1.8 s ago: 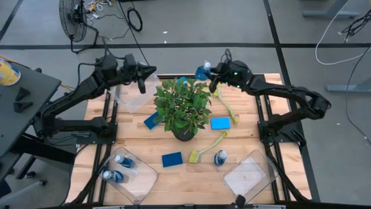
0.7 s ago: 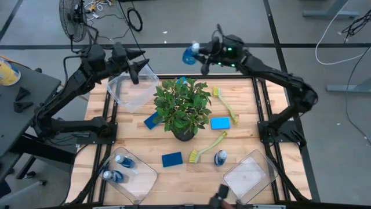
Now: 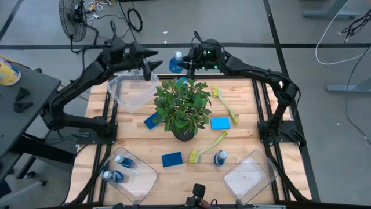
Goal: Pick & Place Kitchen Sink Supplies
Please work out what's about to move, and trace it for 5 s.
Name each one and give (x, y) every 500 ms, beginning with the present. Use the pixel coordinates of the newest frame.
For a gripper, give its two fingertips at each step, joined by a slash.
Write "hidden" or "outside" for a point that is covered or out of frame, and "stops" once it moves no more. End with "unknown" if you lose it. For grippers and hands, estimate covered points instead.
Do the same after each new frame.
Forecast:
blue dish soap bottle: (176, 63) (176, 65) (176, 66) (176, 66) (176, 67) (176, 67) (175, 67) (172, 67) (159, 66) (148, 75) (145, 100)
robot's left gripper: (159, 52)/(163, 61) (170, 50)/(174, 59) (176, 53)/(179, 62) (179, 54)/(182, 63) (179, 55)/(182, 62) (180, 57)/(182, 62) (181, 58)/(182, 63) (176, 56)/(177, 61) (162, 54)/(163, 60) (149, 63)/(149, 70) (147, 88)/(145, 94)
robot's right gripper: (178, 64)/(179, 60) (177, 66)/(178, 62) (177, 66)/(178, 62) (177, 68)/(178, 64) (177, 68)/(178, 64) (177, 68)/(178, 64) (176, 69)/(178, 61) (177, 69)/(180, 57) (184, 60)/(189, 48) (187, 63)/(191, 52) (188, 68)/(192, 58)

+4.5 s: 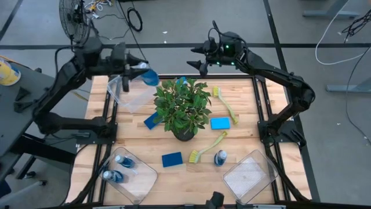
blue dish soap bottle: (148, 75) (145, 100) (135, 130) (124, 157) (120, 170) (124, 175) (129, 180) (133, 184) (135, 184) (136, 185) (137, 187)
robot's left gripper: (149, 63)/(149, 70) (147, 88)/(145, 94) (139, 121)/(134, 127) (131, 150)/(124, 155) (120, 174)/(112, 179) (132, 175)/(126, 180) (138, 182)/(132, 187) (139, 186)/(134, 192) (140, 185)/(136, 191) (140, 184)/(136, 190) (142, 187)/(138, 193)
robot's right gripper: (187, 63)/(191, 52) (188, 68)/(192, 58) (188, 68)/(192, 58) (188, 68)/(192, 58) (189, 72)/(193, 64) (187, 77)/(190, 68) (186, 79)/(189, 69) (186, 80)/(189, 70) stops

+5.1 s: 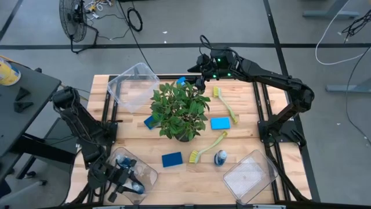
robot's left gripper: (141, 187)/(138, 193) (139, 188)/(135, 195) (138, 189)/(133, 198) (135, 189)/(129, 198) (134, 159)/(130, 169) (144, 137)/(143, 147) (152, 114)/(153, 123) (153, 107)/(155, 116) (150, 110)/(151, 119) (149, 115)/(150, 124) (149, 115)/(150, 124)
robot's right gripper: (184, 82)/(188, 72) (184, 82)/(188, 72) (184, 82)/(188, 72) (185, 82)/(188, 72) (186, 85)/(188, 74) (192, 92)/(192, 80) (197, 93)/(197, 80) (204, 83)/(205, 68) (228, 102)/(226, 87) (237, 123)/(233, 109) (232, 136)/(229, 122)

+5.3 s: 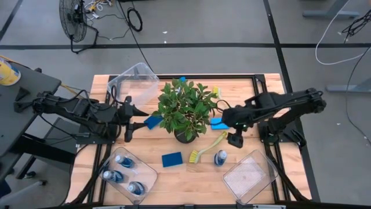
robot's right gripper: (228, 139)/(231, 127) (230, 150)/(231, 136) (225, 161)/(223, 146) (228, 163)/(225, 149) (230, 160)/(222, 148) (242, 153)/(235, 142) (241, 139)/(235, 129) (233, 146)/(227, 136) (227, 149)/(221, 139) (227, 154)/(219, 145) (227, 156)/(219, 147)

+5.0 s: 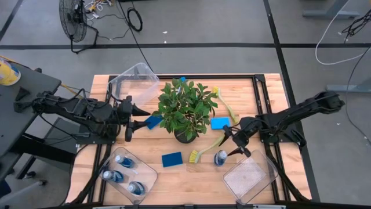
blue dish soap bottle: (220, 158) (220, 158) (220, 158) (219, 159) (217, 159) (215, 157) (211, 158) (204, 156) stops
robot's left gripper: (151, 115)/(151, 123) (151, 115)/(151, 123) (151, 114)/(151, 123) (151, 114)/(151, 123) (151, 114)/(151, 123) (151, 114)/(152, 122) (152, 111)/(152, 120) (153, 115)/(152, 124) (157, 133)/(153, 142) (172, 153)/(167, 162) (186, 152)/(183, 162)
robot's right gripper: (227, 156)/(219, 147) (226, 160)/(218, 152) (225, 161)/(217, 153) (224, 160)/(218, 155) (221, 157)/(218, 154) (219, 156)/(216, 153) (216, 157)/(213, 153) (207, 153)/(205, 148) (206, 153)/(204, 149) (208, 156)/(206, 152) (206, 158)/(205, 154)

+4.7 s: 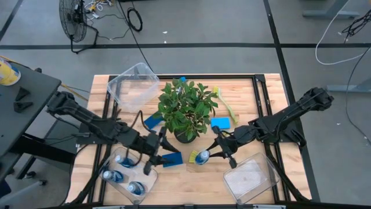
robot's left gripper: (180, 152)/(176, 162) (191, 154)/(189, 164) (201, 155)/(200, 165) (201, 154)/(201, 164) (201, 150)/(201, 160) (203, 153)/(203, 162) (206, 153)/(206, 163) (207, 153)/(207, 163) (207, 154)/(206, 166) (206, 150)/(206, 164) (207, 149)/(207, 163)

